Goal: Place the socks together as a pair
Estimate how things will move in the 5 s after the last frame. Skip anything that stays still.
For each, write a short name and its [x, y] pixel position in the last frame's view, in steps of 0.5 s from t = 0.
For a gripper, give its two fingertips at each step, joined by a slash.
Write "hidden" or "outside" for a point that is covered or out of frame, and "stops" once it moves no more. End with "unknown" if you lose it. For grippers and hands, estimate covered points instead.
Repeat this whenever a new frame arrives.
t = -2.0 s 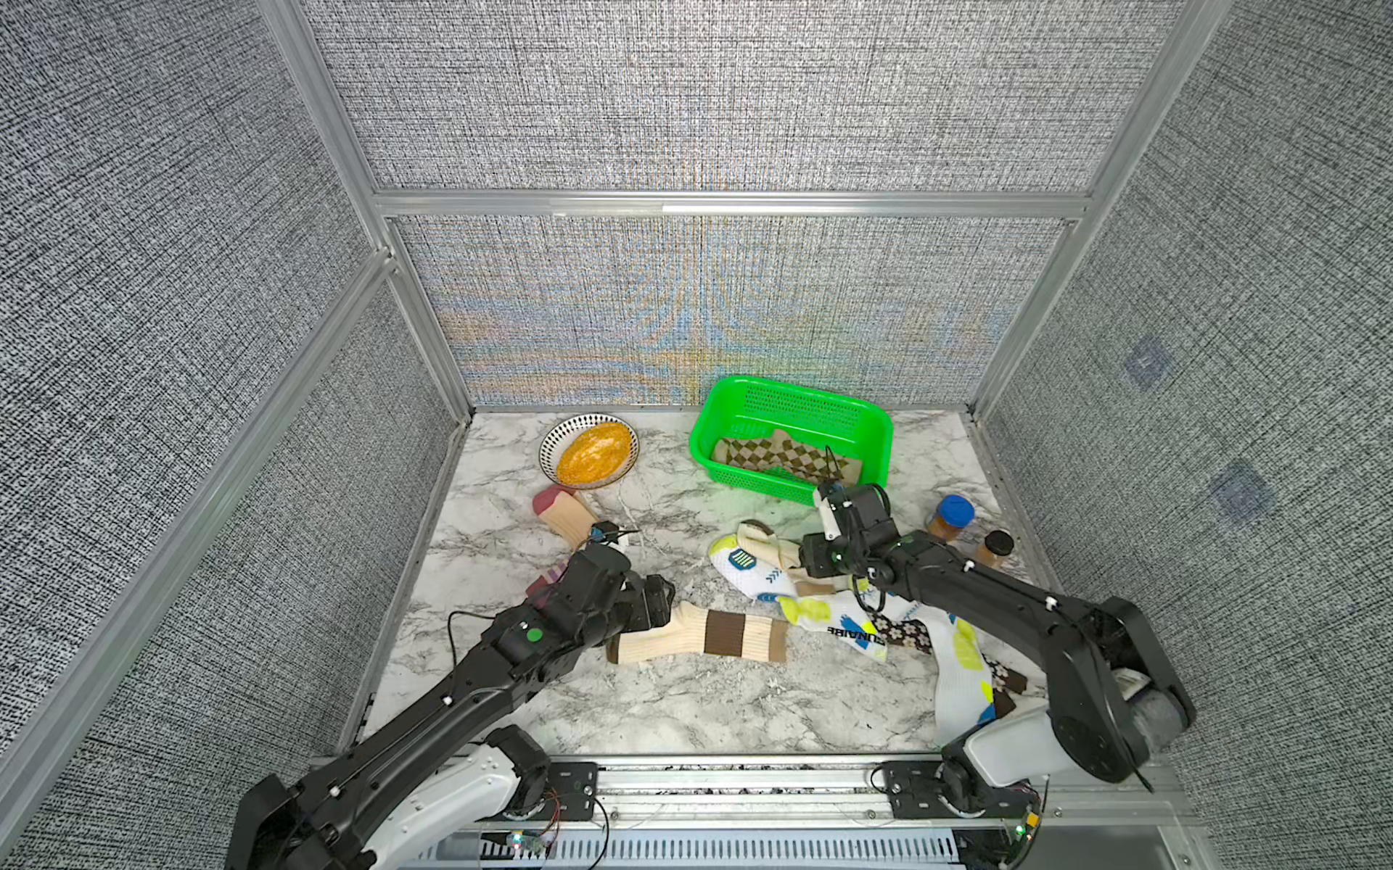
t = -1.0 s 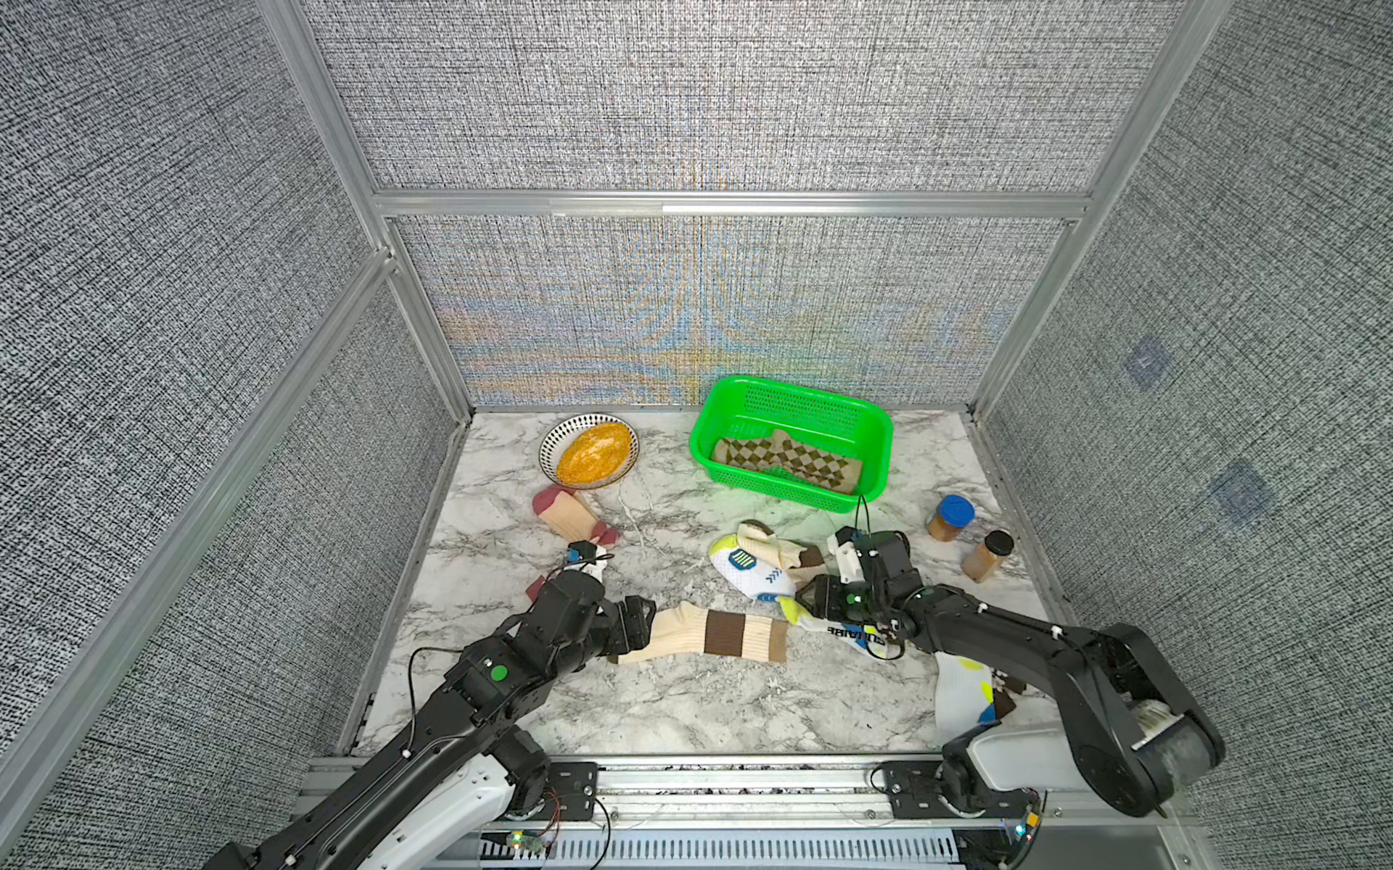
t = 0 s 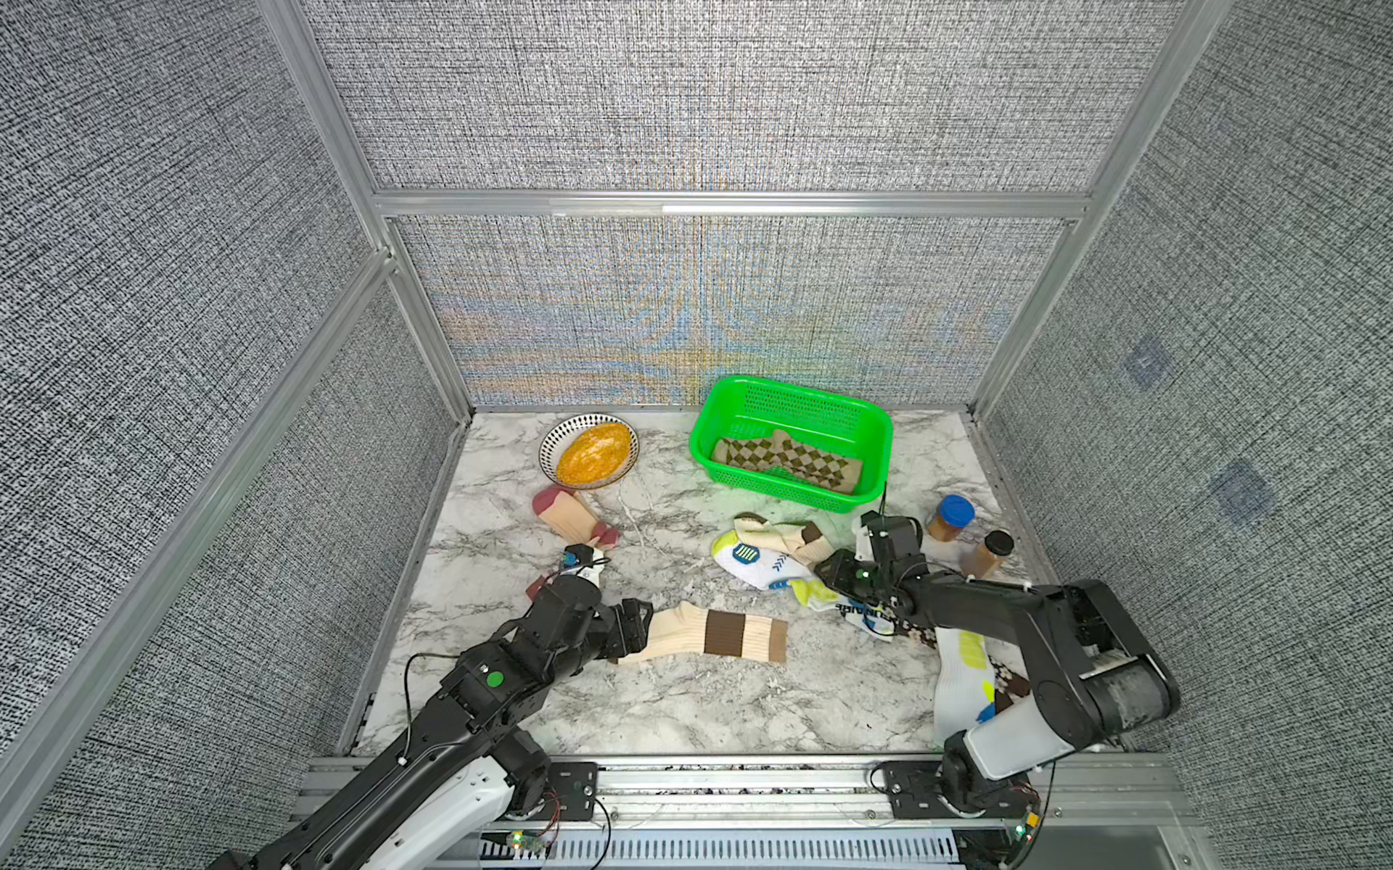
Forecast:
beige and brown striped sock: [786, 537] [792, 537] [779, 505] [644, 531] [698, 629] [707, 631] [707, 631] [707, 631] [707, 633] [707, 633] [712, 612]
robot's left gripper: [607, 613]/[651, 608] [605, 618]/[649, 613] [600, 605]/[644, 599] [549, 592]/[598, 583] [586, 644]/[631, 635] [595, 635]/[637, 626] [610, 620]/[629, 616] [624, 613]/[627, 613] [619, 644]/[625, 643] [605, 647]/[639, 640] [628, 634]/[631, 633]
robot's right gripper: [817, 569]/[829, 575] [830, 551]/[831, 552] [775, 476]/[776, 475] [679, 499]/[679, 498] [768, 653]/[769, 652] [791, 642]/[791, 641] [788, 641]/[788, 641] [785, 636]/[785, 635] [789, 643]/[789, 643] [778, 652]/[800, 647] [765, 641]/[766, 640]

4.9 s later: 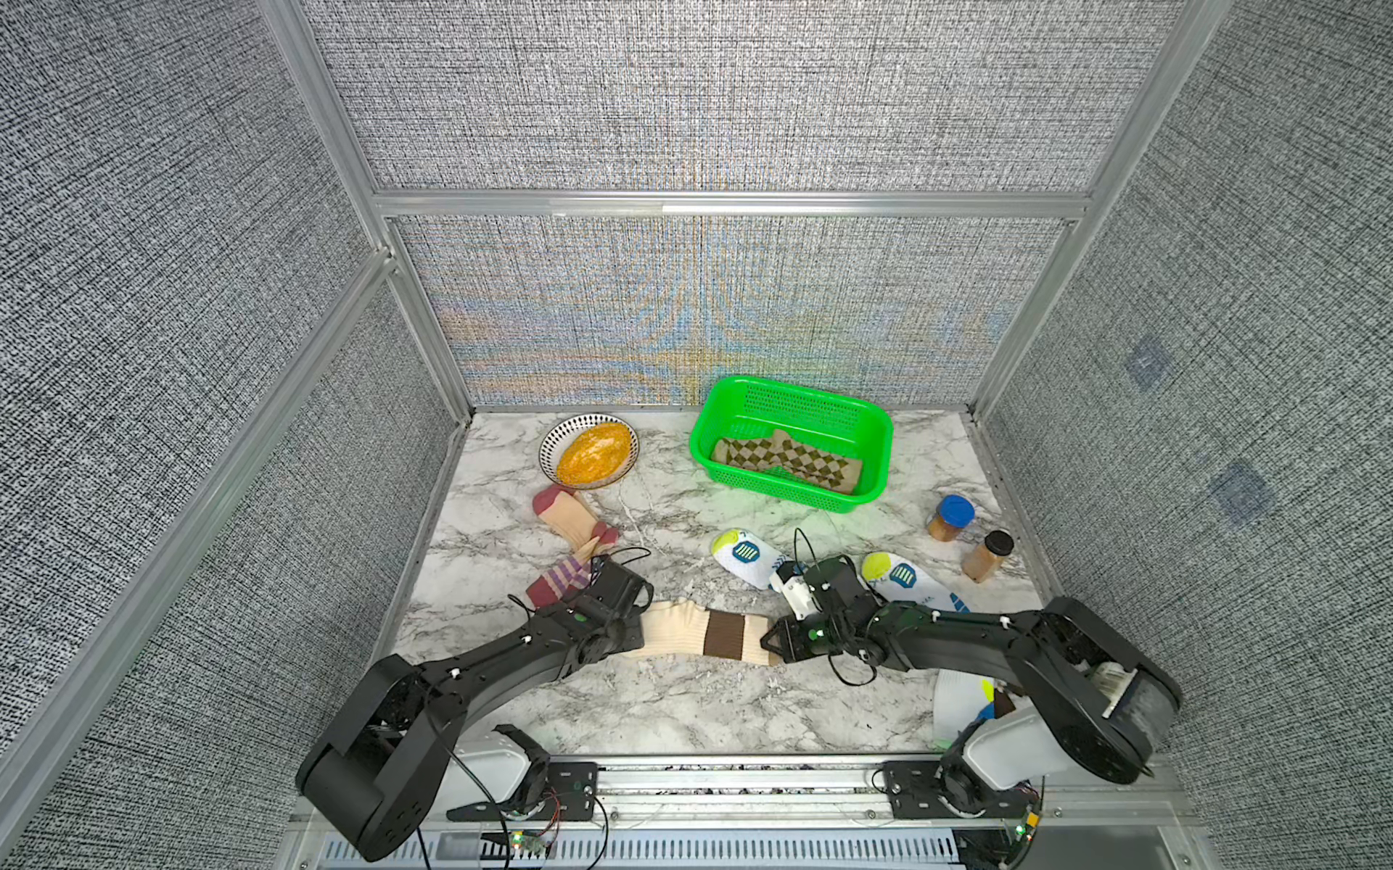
beige and brown striped sock: [703, 635] [738, 542] [756, 510] [775, 478] [786, 459] stops
beige and brown striped sock: [705, 631] [740, 537] [758, 505] [775, 474] [786, 455] stops
white sock with yellow and blue patches: [803, 587] [803, 587] [803, 587] [803, 587] [803, 587] [803, 587] [803, 587] [782, 594] [754, 627] [745, 639] [742, 638]
robot's left gripper: [620, 633]/[630, 631] [672, 532]/[675, 532] [737, 402]/[740, 402] [726, 419]/[730, 419] [712, 406]/[749, 407] [692, 535]/[725, 537] [712, 552]/[740, 553] [707, 553]/[710, 554] [662, 598]/[664, 598] [633, 591]/[667, 591] [645, 585]/[674, 588]
robot's right gripper: [762, 644]/[766, 644] [792, 531]/[795, 531] [837, 456]/[840, 457] [832, 441]/[834, 442] [834, 419]/[860, 427] [790, 545]/[819, 541] [797, 580]/[827, 577] [795, 579]/[823, 576] [792, 599]/[821, 596] [810, 612]/[842, 610] [816, 614]/[847, 615]

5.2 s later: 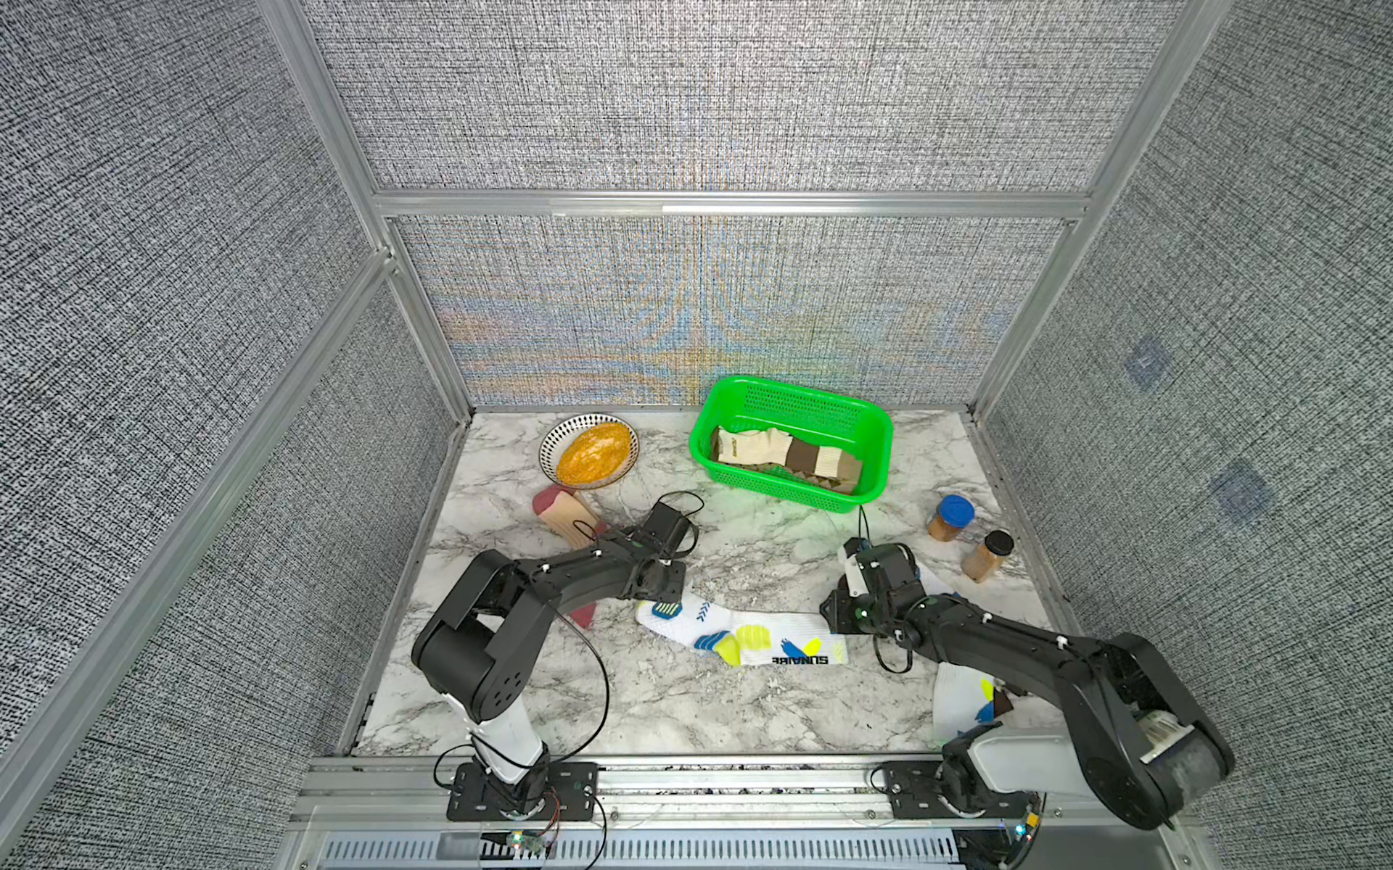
white sock with yellow and blue patches: [740, 637] [731, 606] [736, 607] [743, 626] [743, 631] [740, 616] stops
white sock with yellow and blue patches: [943, 635] [943, 635] [943, 635] [943, 635] [943, 635] [943, 635] [943, 635] [943, 635] [944, 634] [937, 626] [873, 614]
robot's left gripper: [656, 587]/[672, 589] [666, 555]/[669, 555] [696, 510]/[699, 512] [690, 623]/[693, 626] [700, 631]/[702, 634] [657, 603]/[689, 630] [683, 640]/[718, 662] [697, 673]/[726, 684] [664, 632]/[690, 640] [651, 601]/[686, 610] [625, 605]/[662, 610]
robot's right gripper: [821, 611]/[834, 611] [802, 572]/[803, 572] [786, 478]/[811, 474] [768, 540]/[790, 534] [775, 624]/[781, 624] [796, 597]/[798, 597] [801, 562]/[825, 569] [881, 571]/[909, 585] [857, 561]/[887, 569] [874, 554]/[876, 555] [813, 486]/[815, 486]

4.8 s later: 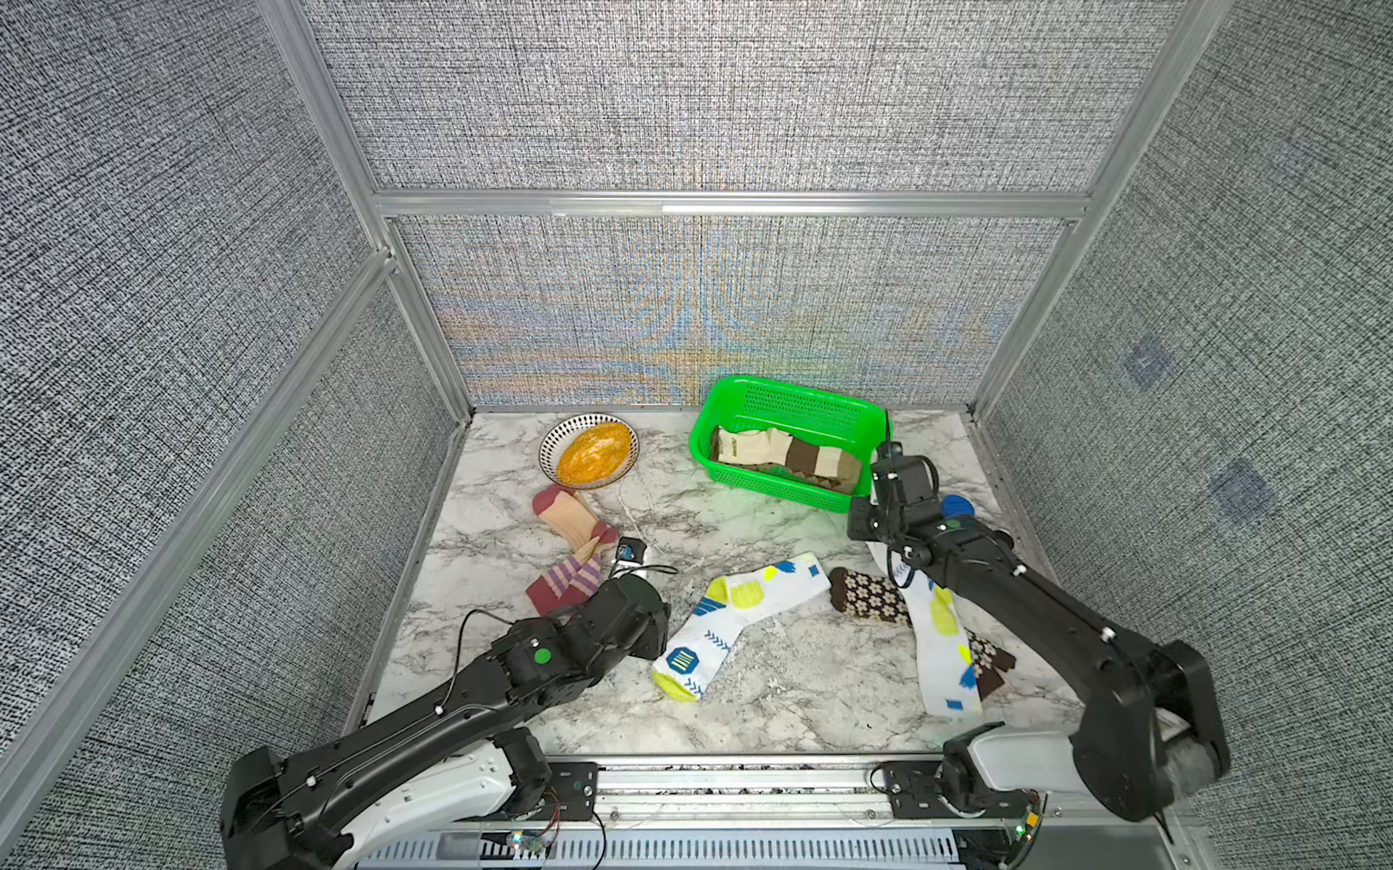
white sock with yellow and blue patches: [931, 620] [805, 607] [779, 629] [783, 629] [786, 630] [780, 624] [760, 606] [747, 599] stops
robot's left gripper: [633, 602]/[669, 609] [614, 615]/[651, 617] [632, 638]/[667, 641] [673, 633]/[704, 639] [670, 644]/[699, 651] [688, 643]/[689, 643] [692, 659]/[693, 660] [673, 668]/[674, 669] [658, 682]/[662, 682] [641, 694]/[682, 693] [658, 672]/[662, 672]
robot's right gripper: [864, 509]/[866, 509] [718, 574]/[720, 573] [751, 601]/[778, 589] [849, 619]/[880, 628] [866, 622]/[899, 633] [878, 630]/[880, 630] [839, 553]/[841, 553] [809, 526]/[811, 526] [798, 555]/[810, 554] [788, 556]/[812, 555] [796, 566]/[798, 566]

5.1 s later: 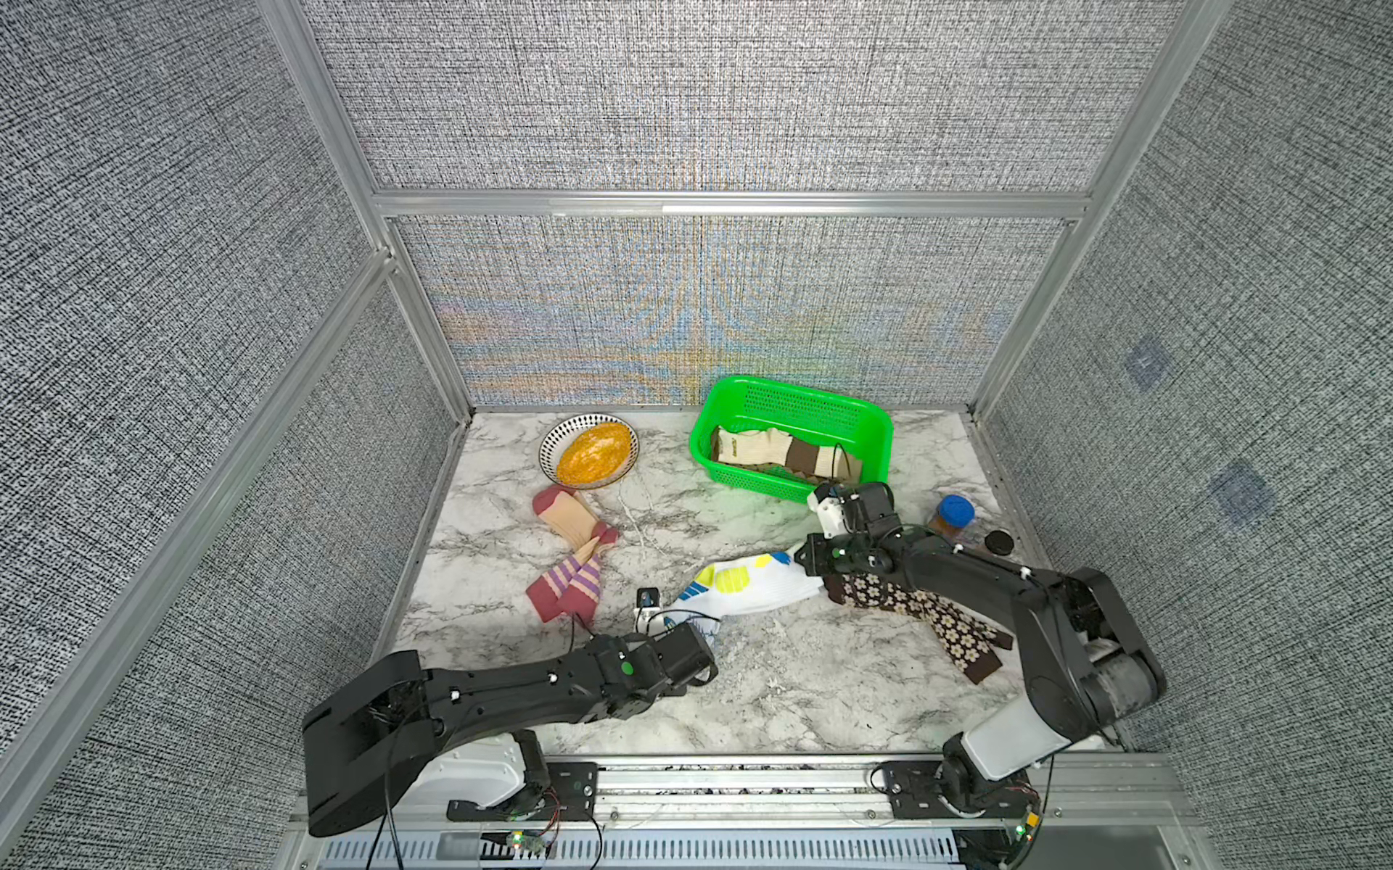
white sock with yellow and blue patches: [731, 592] [753, 526] [792, 445] [791, 441] [784, 450] stops
white sock with yellow and blue patches: [738, 594] [755, 531] [794, 447] [793, 443] [786, 453] stops
brown floral sock: [916, 609] [916, 609] [916, 609] [916, 609] [916, 609] [916, 609] [916, 609] [898, 583] [852, 519] [784, 493] [753, 513]
brown floral sock: [923, 602] [923, 602] [923, 602] [923, 602] [923, 602] [923, 602] [923, 602] [915, 599] [895, 589] [884, 583] [884, 583]
robot's left gripper: [659, 661]/[663, 661] [671, 563]/[675, 563] [724, 415]/[727, 415] [724, 411]/[726, 411] [712, 432]/[727, 436] [697, 379]/[747, 390] [679, 490]/[732, 508] [642, 555]/[695, 566] [629, 562]/[683, 571] [597, 581]/[653, 584] [577, 598]/[633, 598]
robot's right gripper: [796, 557]/[799, 557] [814, 491]/[817, 491] [869, 439]/[871, 440] [862, 438]/[864, 439] [855, 440]/[870, 447] [864, 447]/[892, 454] [827, 587]/[854, 587] [837, 584]/[840, 584] [860, 496]/[862, 496] [753, 506]/[755, 504] [779, 474]/[781, 473]

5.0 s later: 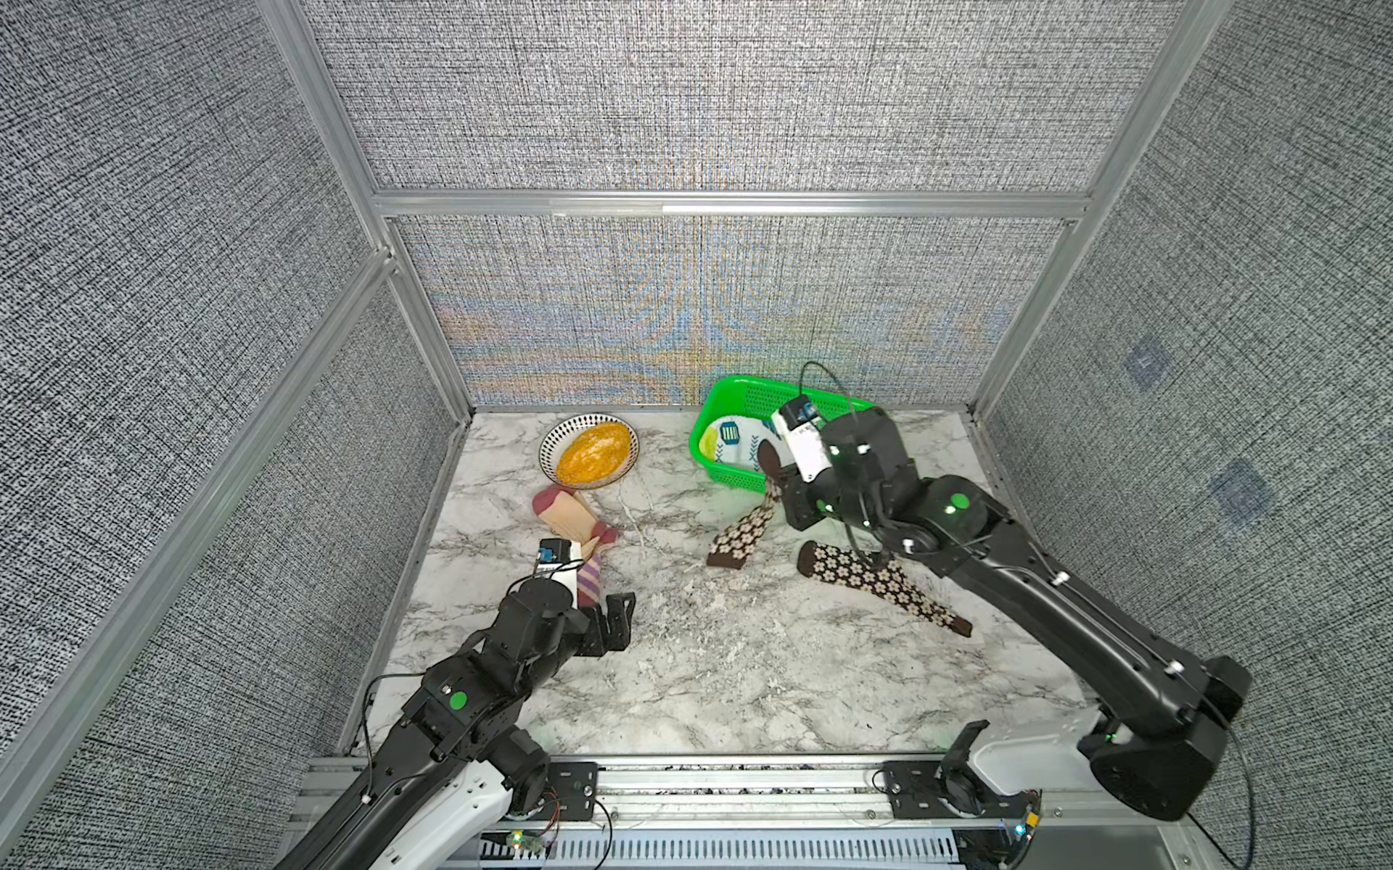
brown floral sock: [753, 513] [814, 534] [744, 599] [732, 606] [725, 611] [728, 610] [754, 588] [785, 612] [748, 627] [727, 629] [727, 629]
robot's left gripper: [577, 598]/[633, 598] [590, 599]/[645, 599] [580, 619]/[634, 617] [593, 627]/[645, 624] [624, 635]/[671, 634] [655, 638]/[661, 639] [713, 589]/[716, 589] [800, 579]/[802, 580] [723, 585]/[725, 585] [653, 626]/[655, 626] [636, 611]/[672, 618]
robot's right gripper: [779, 474]/[781, 474] [766, 509]/[768, 508] [670, 592]/[673, 587] [666, 614]/[677, 591] [749, 587]/[769, 573] [769, 578]/[790, 566] [795, 540]/[823, 531] [827, 507]/[859, 499] [817, 525]/[853, 520] [782, 560]/[823, 552] [797, 566]/[818, 562]

